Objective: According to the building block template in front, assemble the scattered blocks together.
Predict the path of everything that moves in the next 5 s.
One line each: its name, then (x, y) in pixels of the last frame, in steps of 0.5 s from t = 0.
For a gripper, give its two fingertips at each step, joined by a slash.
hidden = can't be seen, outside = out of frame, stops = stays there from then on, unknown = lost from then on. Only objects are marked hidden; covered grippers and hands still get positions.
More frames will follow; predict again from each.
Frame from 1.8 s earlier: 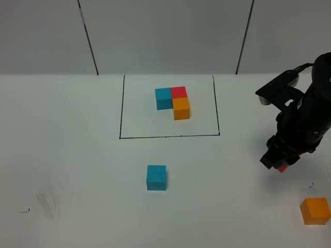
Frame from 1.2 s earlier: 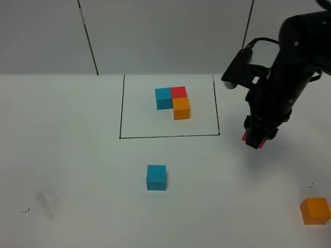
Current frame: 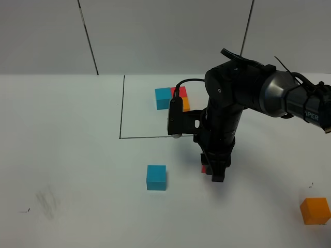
red block: (211, 161) (196, 163) (189, 163) (182, 164) (177, 166) (179, 166) (182, 167) (186, 167) (185, 171) (184, 175) (182, 176)
black robot gripper: (211, 170)/(211, 154) (196, 172)/(195, 156) (189, 172)/(189, 156) (182, 172)/(182, 156) (177, 175)/(177, 159) (179, 175)/(179, 159) (182, 175)/(183, 159) (185, 176)/(187, 160) (185, 180)/(186, 164) (184, 183)/(184, 167) (182, 184)/(182, 168)

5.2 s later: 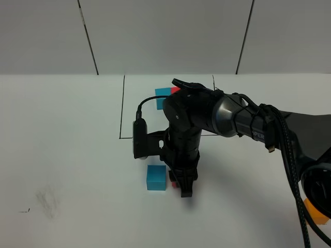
red block: (182, 175) (182, 175) (182, 177) (180, 178) (179, 178) (177, 178) (177, 178) (175, 179) stops
black robot gripper: (182, 184)/(182, 168) (181, 183)/(182, 167) (181, 186)/(182, 170) (180, 187)/(181, 170) (178, 187)/(179, 170) (176, 187)/(177, 170) (176, 187)/(177, 171) (175, 188)/(176, 171) (173, 188)/(175, 172) (171, 191)/(176, 168) (172, 189)/(178, 162)

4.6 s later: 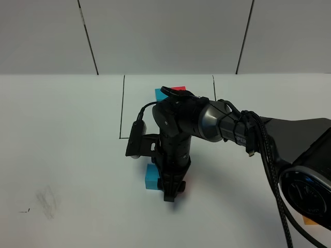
black robot gripper: (171, 193)/(176, 167) (172, 188)/(179, 160) (180, 168)/(191, 143) (223, 150)/(239, 131) (296, 164)/(313, 149) (315, 161)/(330, 151) (309, 164)/(330, 158) (315, 175)/(330, 171) (309, 189)/(330, 186) (302, 199)/(330, 196) (300, 207)/(330, 204)

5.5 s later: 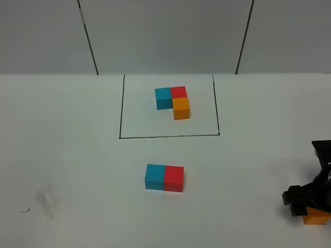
orange block: (315, 211) (315, 211) (317, 211) (317, 210) (309, 211) (300, 212) (285, 210) (260, 203) (246, 199) (233, 205) (201, 219)
black robot gripper: (297, 214)/(330, 212) (303, 216)/(330, 213) (309, 214)/(330, 212) (309, 214)/(330, 212) (300, 215)/(321, 213) (292, 216)/(313, 213) (276, 214)/(297, 212) (251, 207)/(272, 205) (237, 204)/(258, 199) (224, 212)/(245, 204) (194, 226)/(212, 216)

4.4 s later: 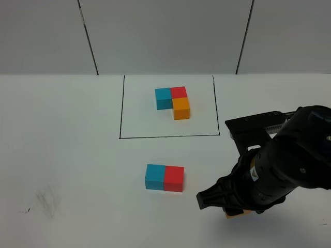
orange block: (237, 204) (205, 217) (173, 231) (157, 223) (155, 200) (153, 197) (160, 195) (171, 188) (176, 194) (180, 192) (180, 198)
black robot gripper: (228, 211)/(249, 203) (198, 224)/(216, 215) (167, 238)/(184, 226) (150, 230)/(166, 217) (145, 206)/(167, 194) (139, 201)/(166, 193) (146, 199)/(173, 191) (157, 191)/(184, 186) (164, 198)/(189, 193) (167, 196)/(192, 192) (168, 200)/(192, 198)

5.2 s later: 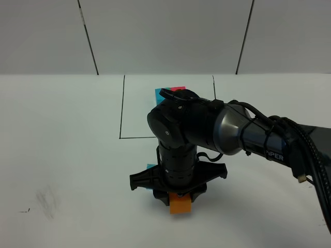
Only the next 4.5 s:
orange block: (180, 200) (174, 199) (172, 199) (172, 203) (172, 207) (171, 207) (170, 206) (170, 206) (168, 204) (168, 202)
black robot gripper: (169, 203)/(192, 200) (162, 202)/(185, 201) (160, 200)/(183, 202) (160, 205)/(183, 206) (161, 209)/(184, 210) (160, 209)/(183, 210) (158, 208)/(182, 210) (158, 208)/(181, 210) (157, 207)/(180, 208) (156, 204)/(179, 206)

